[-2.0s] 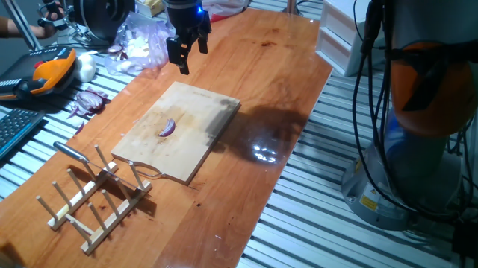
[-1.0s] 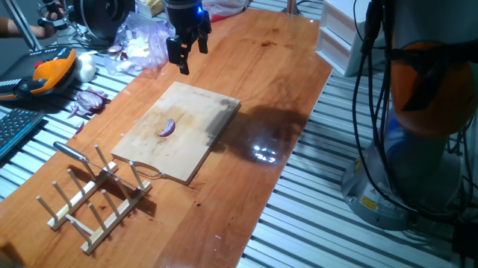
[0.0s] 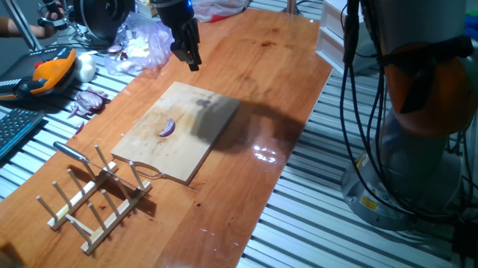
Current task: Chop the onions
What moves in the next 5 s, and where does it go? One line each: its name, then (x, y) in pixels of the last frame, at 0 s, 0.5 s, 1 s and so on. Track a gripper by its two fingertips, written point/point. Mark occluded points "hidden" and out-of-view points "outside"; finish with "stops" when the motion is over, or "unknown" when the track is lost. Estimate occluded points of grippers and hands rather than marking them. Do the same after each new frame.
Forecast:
gripper: (194, 69)/(197, 65) (196, 67)/(196, 67) (196, 67)/(196, 67) (195, 67)/(195, 67) (195, 68)/(195, 68) (195, 67)/(195, 67) (179, 66)/(179, 66) (163, 77)/(163, 77) (155, 97)/(155, 97) (141, 110)/(141, 110) (131, 120)/(131, 120)

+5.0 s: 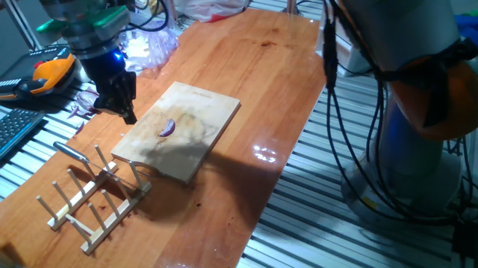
steel cleaver: (106, 173) (106, 173) (106, 173) (106, 173) (106, 173) (106, 173) (106, 173) (107, 172) (110, 171) (102, 162) (109, 136)
gripper: (131, 120)/(131, 120) (118, 128)/(120, 126) (96, 151)/(100, 148) (89, 159)/(98, 150) (88, 167)/(97, 158) (94, 169)/(103, 160) (96, 171)/(104, 161) (101, 169)/(104, 165) (101, 166)/(102, 165) (93, 157)/(93, 157) (103, 132)/(103, 132)

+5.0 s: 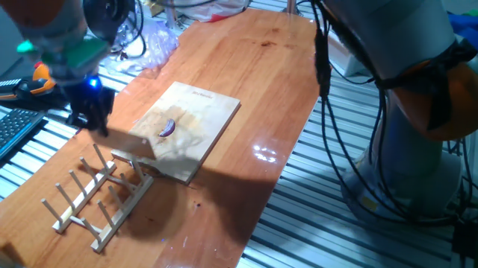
steel cleaver: (109, 136) (122, 115) (134, 112) (134, 113) (138, 113) (146, 113) (154, 113) (158, 117) (160, 121) stops
gripper: (103, 132)/(103, 132) (116, 111)/(116, 110) (127, 108)/(128, 108) (127, 108)/(128, 108) (129, 107)/(129, 106) (146, 102)/(146, 101) (150, 109)/(150, 108) (154, 114)/(154, 113) (156, 118)/(156, 118) (155, 120)/(156, 120) (154, 111)/(155, 111)

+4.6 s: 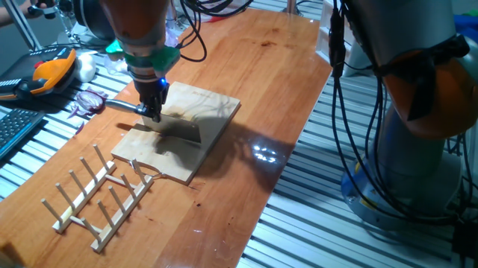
steel cleaver: (161, 122) (161, 119) (161, 115) (161, 121) (161, 122) (160, 112) (159, 116) stops
gripper: (156, 121)/(156, 120) (154, 110)/(154, 110) (155, 113)/(155, 113) (156, 119)/(156, 119) (157, 119)/(157, 118) (154, 110)/(154, 110) (153, 114)/(153, 114) (153, 118)/(153, 117) (152, 110)/(153, 109) (152, 111)/(152, 111) (152, 116)/(153, 116)

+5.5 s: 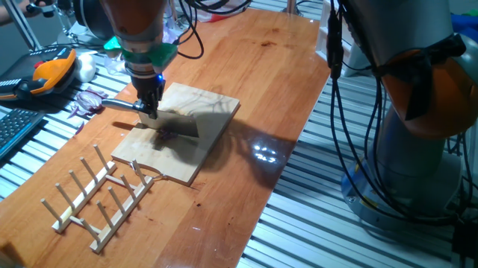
steel cleaver: (158, 118) (157, 106) (153, 110) (152, 112) (153, 109) (154, 106) (155, 105) (158, 111) (159, 111) (158, 107) (157, 103)
gripper: (152, 117)/(153, 116) (151, 104)/(151, 104) (147, 108)/(147, 108) (147, 111)/(147, 110) (147, 113)/(147, 112) (147, 103)/(147, 102) (149, 103)/(150, 103) (154, 111)/(155, 111) (152, 112)/(152, 111) (150, 98)/(150, 97) (152, 100)/(152, 100)

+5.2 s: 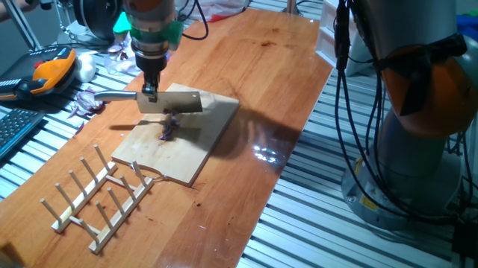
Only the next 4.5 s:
gripper: (152, 101)/(152, 101) (155, 106)/(155, 105) (155, 111)/(155, 110) (152, 102)/(152, 101) (153, 102)/(153, 102) (156, 108)/(156, 107) (155, 108)/(155, 107) (152, 100)/(152, 100) (155, 105)/(155, 105) (155, 106)/(155, 106)

